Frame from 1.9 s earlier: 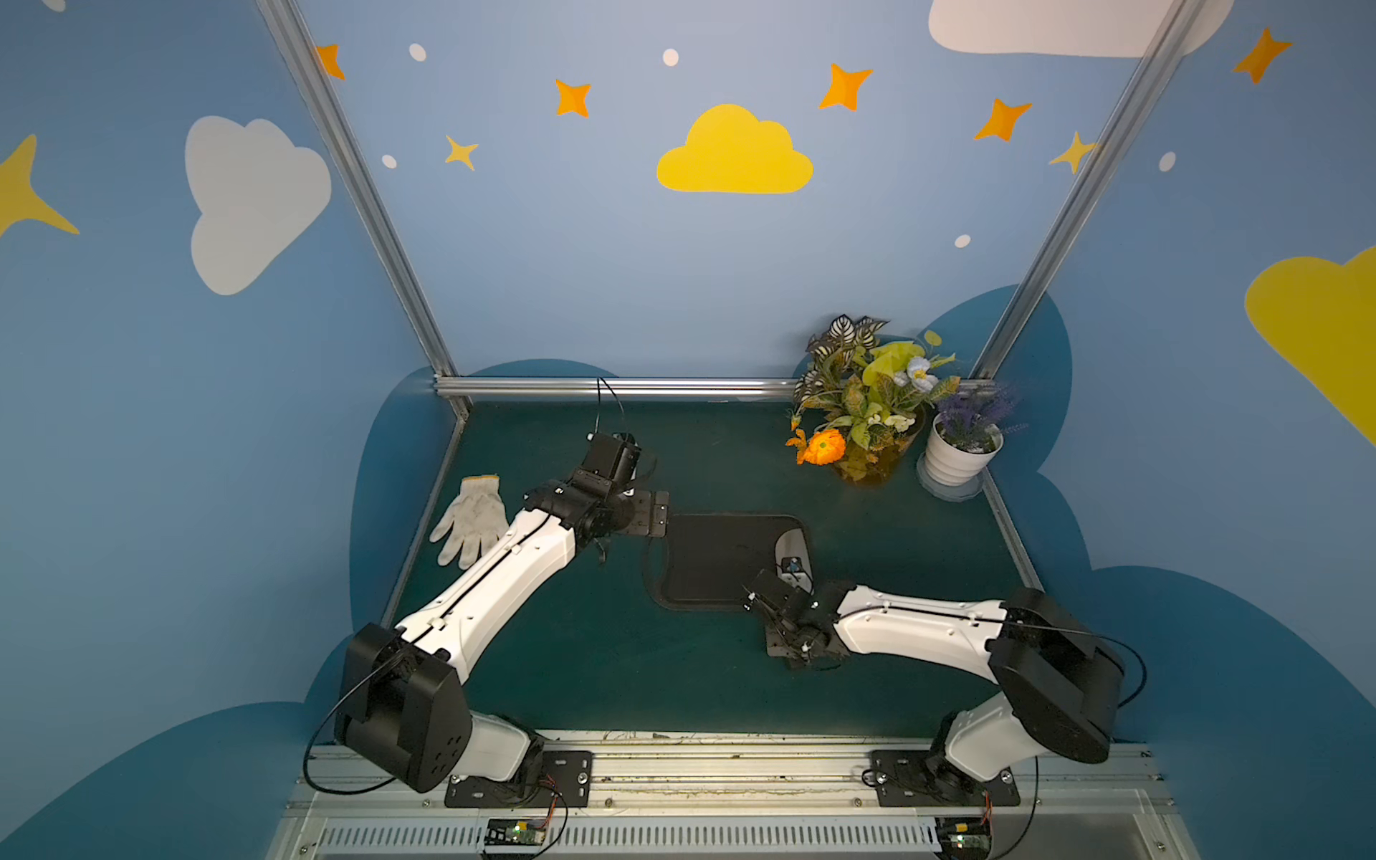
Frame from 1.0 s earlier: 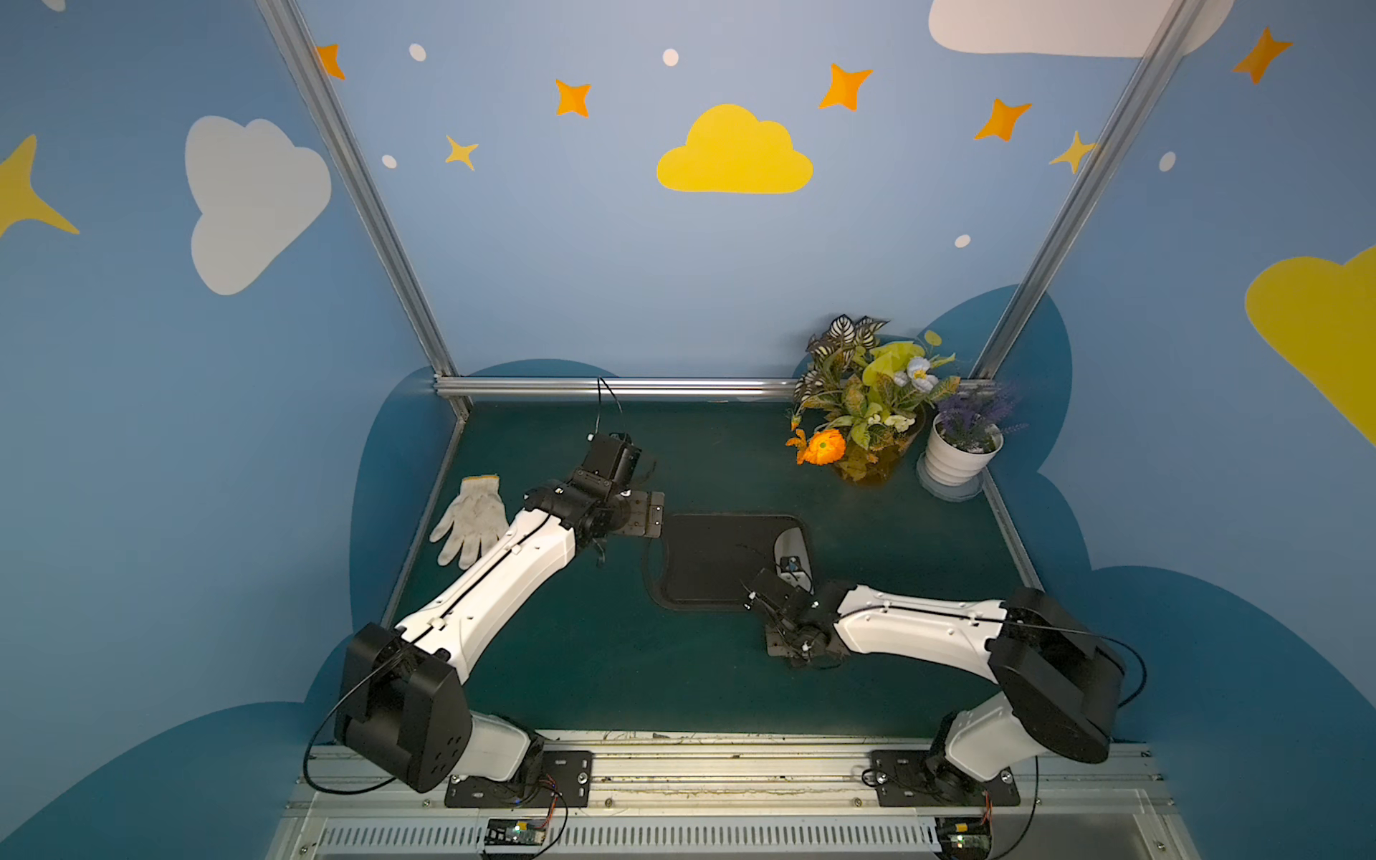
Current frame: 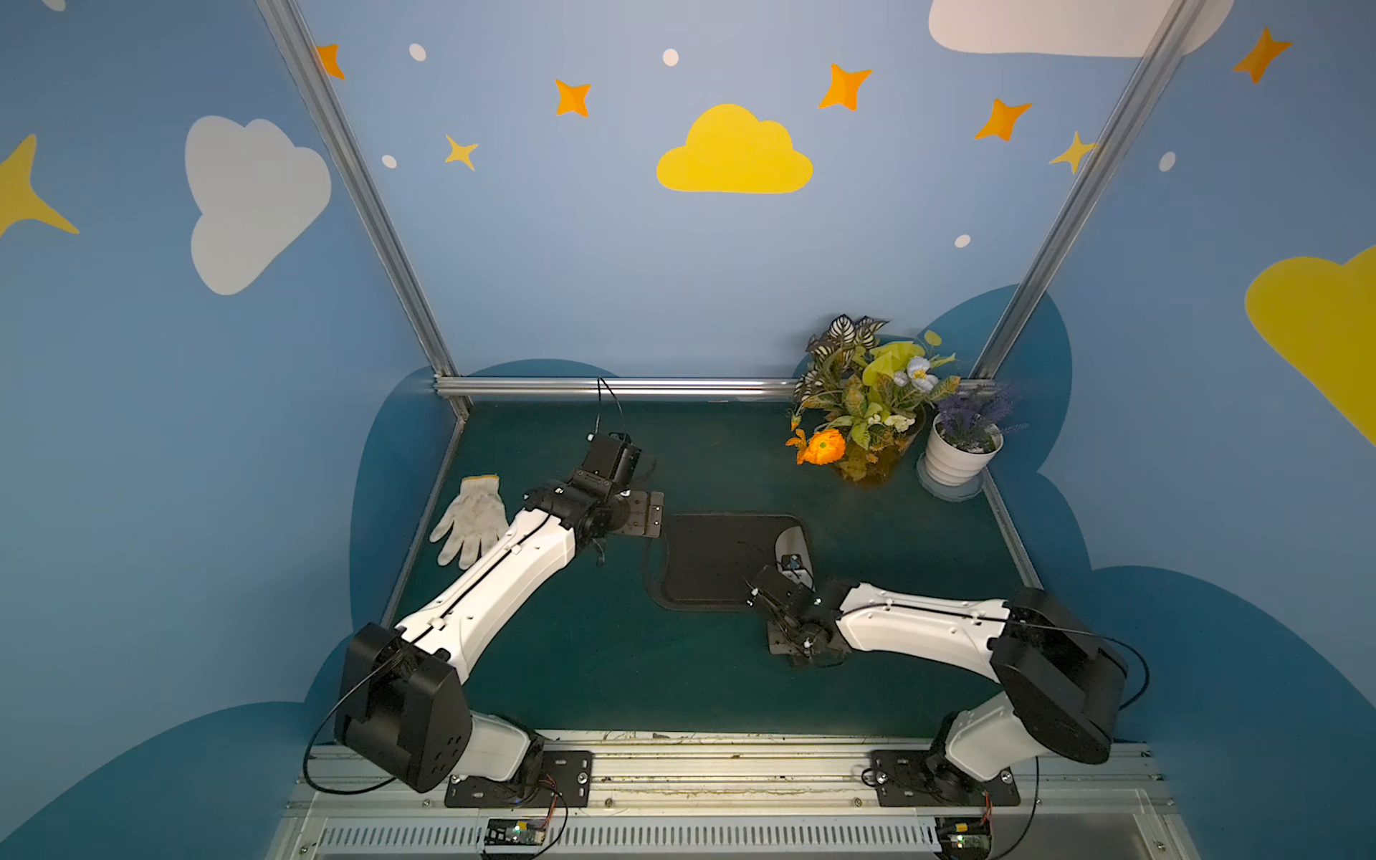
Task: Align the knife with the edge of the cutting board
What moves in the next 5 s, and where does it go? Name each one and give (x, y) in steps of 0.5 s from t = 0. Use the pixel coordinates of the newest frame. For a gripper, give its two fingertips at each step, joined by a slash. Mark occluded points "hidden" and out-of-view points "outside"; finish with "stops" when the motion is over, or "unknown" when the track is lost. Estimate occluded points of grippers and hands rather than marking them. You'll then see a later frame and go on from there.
right gripper: (787, 636)/(804, 634) (776, 635)/(812, 634) (783, 620)/(829, 622) (796, 604)/(842, 610) (783, 613)/(825, 614) (779, 618)/(812, 618) stops

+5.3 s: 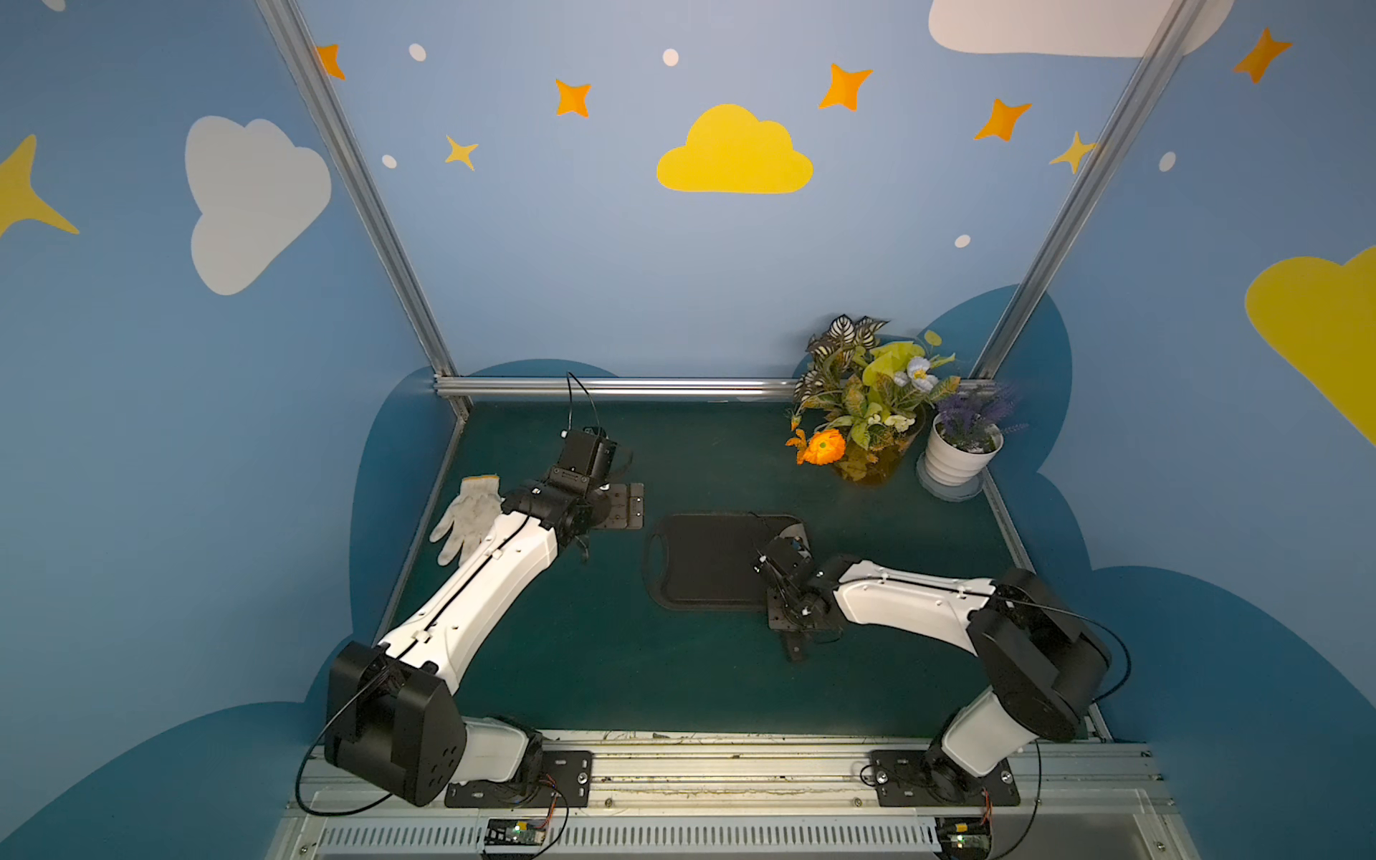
left gripper: (636, 518)/(585, 512) (636, 518)/(585, 512) (636, 518)/(585, 512) (636, 518)/(585, 512) (636, 518)/(584, 512) (632, 516)/(580, 510) (620, 513)/(564, 507) (596, 512)/(537, 507) (583, 516)/(522, 512) (584, 525)/(522, 520) (593, 526)/(531, 520)
right gripper: (787, 615)/(804, 615) (787, 615)/(804, 615) (787, 613)/(804, 613) (787, 613)/(804, 613) (782, 613)/(809, 613) (789, 602)/(834, 604) (840, 561)/(890, 571) (892, 524)/(945, 539) (904, 527)/(959, 540) (897, 534)/(956, 542) (882, 528)/(943, 531)

